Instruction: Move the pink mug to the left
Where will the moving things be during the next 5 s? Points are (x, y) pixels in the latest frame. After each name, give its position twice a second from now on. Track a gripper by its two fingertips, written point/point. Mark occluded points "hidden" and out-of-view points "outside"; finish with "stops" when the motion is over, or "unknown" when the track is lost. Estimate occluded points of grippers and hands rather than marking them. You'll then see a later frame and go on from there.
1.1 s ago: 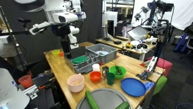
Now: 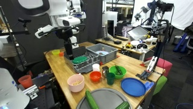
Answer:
gripper: (73, 59)/(72, 53) (74, 64)/(70, 59) (75, 63)/(70, 58) (78, 62)/(70, 60) (81, 65)/(71, 64) (80, 65)/(71, 64) (81, 67)/(72, 67) (83, 71)/(74, 72) (84, 76)/(74, 76) (83, 77)/(77, 77) (82, 78)/(80, 78)

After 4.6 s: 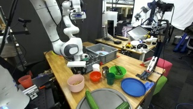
pink mug: (76, 83) (75, 80) (75, 77) (74, 75) (73, 74) (69, 72) (64, 69) stops
gripper: (83, 77)/(78, 77) (82, 78)/(80, 78) (80, 76)/(79, 76) (75, 69)/(74, 70) (75, 69)/(74, 70) (71, 68)/(70, 69) (63, 65)/(62, 65) (62, 65)/(61, 66) (61, 67)/(60, 68) (62, 64)/(59, 66) (60, 61)/(54, 65)

